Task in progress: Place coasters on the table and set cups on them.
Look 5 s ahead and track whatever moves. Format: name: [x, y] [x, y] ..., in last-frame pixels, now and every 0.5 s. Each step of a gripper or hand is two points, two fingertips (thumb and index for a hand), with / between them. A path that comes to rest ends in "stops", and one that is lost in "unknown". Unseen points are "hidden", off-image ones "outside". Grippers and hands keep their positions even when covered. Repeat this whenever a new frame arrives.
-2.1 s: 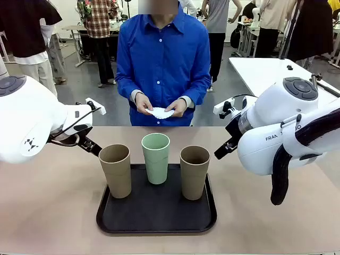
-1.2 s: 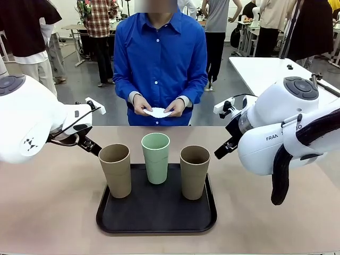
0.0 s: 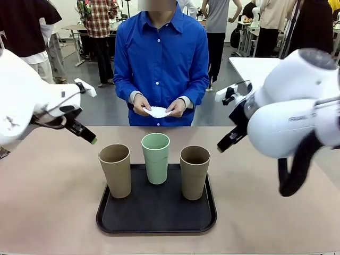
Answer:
white paper coaster: [158, 112] [159, 112] [160, 111] [160, 111] [160, 111] [160, 110] [163, 110] [182, 117] [249, 142] [255, 147] [256, 148]
stack of white paper coasters: [157, 112] [158, 112] [158, 111] [158, 111] [158, 111] [158, 110] [158, 109] [158, 109] [157, 108] [155, 108] [151, 105]
hand on the left: [151, 110]/[149, 115] [151, 110]/[150, 114] [152, 110]/[151, 115] [152, 110]/[151, 114] [152, 109]/[151, 114] [152, 109]/[152, 113] [151, 107]/[153, 112] [150, 106]/[154, 113] [149, 106]/[154, 112] [148, 105]/[153, 111] [144, 103]/[149, 109]
hand on the right: [166, 111]/[168, 115] [167, 110]/[168, 114] [169, 110]/[168, 114] [169, 109]/[168, 114] [169, 109]/[167, 114] [169, 108]/[167, 113] [172, 107]/[169, 113] [190, 113]/[187, 117] [246, 135]/[252, 134] [249, 136]/[254, 135] [219, 117]/[222, 121]
robot's left gripper: [95, 143]/[78, 131] [68, 148]/[52, 135] [61, 155]/[46, 142] [62, 144]/[52, 140] [42, 134]/[44, 149] [11, 140]/[13, 159] outside stops
robot's right gripper: [238, 137]/[219, 150] [273, 141]/[250, 159] [273, 147]/[249, 166] [276, 145]/[253, 150] [311, 157]/[300, 136] [322, 168]/[314, 145] [339, 170]/[333, 146] stops

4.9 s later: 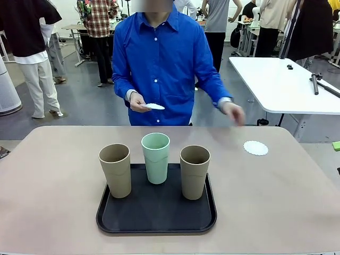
stack of white paper coasters: [152, 106] [147, 101] [146, 103] [150, 103] [154, 104] [158, 104] stops
hand on the left: [145, 104]/[150, 109] [140, 100]/[146, 105] [139, 102]/[144, 107] [143, 103]/[148, 107] [148, 103]/[151, 107] [153, 104]/[154, 108] stops
hand on the right: [235, 121]/[241, 125] [155, 99]/[149, 105] [154, 101]/[148, 106] [158, 101]/[152, 107] [162, 102]/[157, 107] [166, 102]/[161, 107] stops
robot's right gripper: [339, 171]/[333, 147] [339, 171]/[333, 148] [339, 171]/[333, 148] [333, 154]/[319, 138] [302, 133]/[288, 140] [267, 151]/[261, 169] [262, 153]/[257, 171] [260, 142]/[263, 161] [257, 139]/[270, 160] [238, 161]/[248, 179] [232, 166]/[240, 184]

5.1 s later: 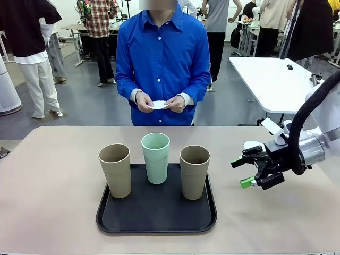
robot's right gripper: [232, 166]/[241, 184] [233, 166]/[241, 184] [222, 163]/[232, 183] [213, 163]/[223, 183] [210, 165]/[217, 182] [205, 166]/[210, 182] [203, 167]/[208, 182] [199, 169]/[204, 185] [194, 171]/[199, 187] [189, 170]/[195, 186] [187, 171]/[193, 186]

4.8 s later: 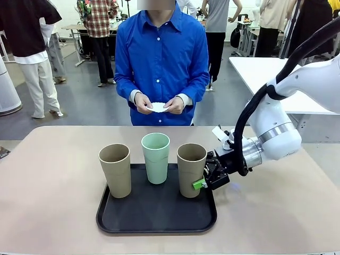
brown plastic cup: [191, 169] [192, 170] [191, 170] [190, 171] [205, 145] [217, 121] [226, 111] [246, 94] [268, 81] [279, 77] [280, 77]
robot's right gripper: [188, 170]/[193, 186] [185, 171]/[192, 186] [182, 175]/[187, 185] [182, 172]/[189, 185] [191, 156]/[199, 170] [206, 123]/[212, 137] [206, 122]/[212, 135] [223, 107]/[227, 117] [260, 86]/[261, 92] [272, 81]/[271, 86] [271, 81]/[270, 86]

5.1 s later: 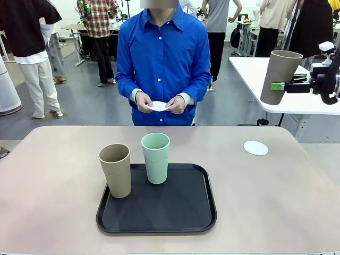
brown plastic cup: [280, 77] [276, 85] [271, 99] [266, 112] [265, 117] [264, 120] [264, 122] [262, 125] [262, 128] stops
robot's right gripper: [271, 81]/[270, 86] [268, 89]/[268, 96] [260, 106]/[263, 114] [257, 116]/[261, 123] [257, 121]/[261, 127] [256, 122]/[261, 129] [256, 123]/[261, 130] [253, 128]/[258, 136] [253, 130]/[259, 138] stops

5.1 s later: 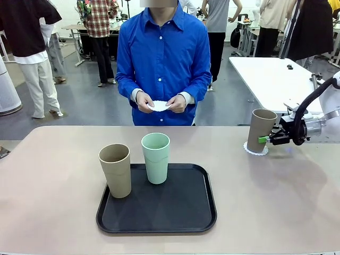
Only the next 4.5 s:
robot's right gripper: [252, 132]/[258, 140] [253, 131]/[259, 140] [253, 130]/[260, 140] [253, 130]/[261, 139] [254, 131]/[262, 139] [257, 132]/[265, 141] [264, 132]/[271, 141] [281, 128]/[286, 134] [297, 129]/[296, 132] [287, 125]/[279, 131]

